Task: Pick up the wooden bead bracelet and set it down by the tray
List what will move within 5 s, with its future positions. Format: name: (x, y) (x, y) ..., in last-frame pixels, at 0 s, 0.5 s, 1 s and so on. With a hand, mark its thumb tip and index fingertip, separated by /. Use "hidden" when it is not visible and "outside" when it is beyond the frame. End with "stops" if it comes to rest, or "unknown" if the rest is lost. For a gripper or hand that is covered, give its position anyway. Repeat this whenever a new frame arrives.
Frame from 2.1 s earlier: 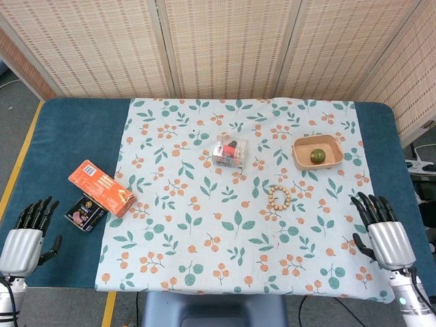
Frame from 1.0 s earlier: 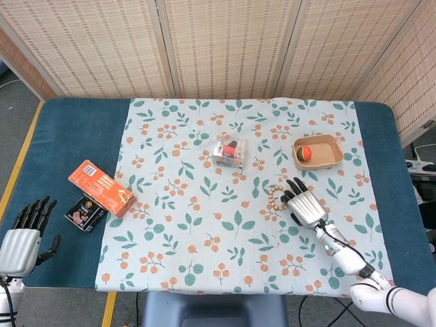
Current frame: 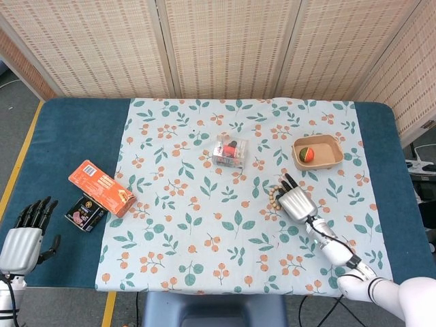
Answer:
wooden bead bracelet: (279, 198) (271, 205) (260, 216) (240, 210) (244, 211) (247, 216) (248, 222) (249, 224) (249, 227) (248, 230) (247, 231)
right robot hand: (283, 208)/(277, 198) (274, 211)/(269, 201) (261, 215)/(258, 209) (246, 213)/(239, 211) (246, 222)/(238, 218) (248, 229)/(238, 225) (246, 235)/(236, 230) (247, 237)/(236, 233) (246, 241)/(235, 236) (244, 245)/(234, 239) (242, 248)/(233, 241)

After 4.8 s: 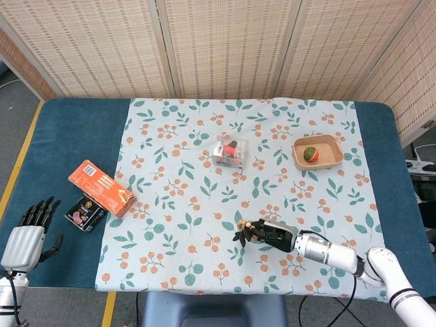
wooden bead bracelet: (247, 230) (246, 233) (243, 235) (241, 237) (240, 238) (241, 234) (244, 224) (253, 198) (263, 191) (272, 189) (272, 189)
right robot hand: (243, 246)/(233, 240) (241, 251)/(232, 243) (242, 252)/(231, 243) (249, 253)/(227, 246) (252, 255)/(226, 247) (242, 250)/(226, 242) (248, 233)/(230, 243) (256, 210)/(245, 215) (267, 212)/(257, 201) (280, 220)/(265, 191) (303, 220)/(295, 186)

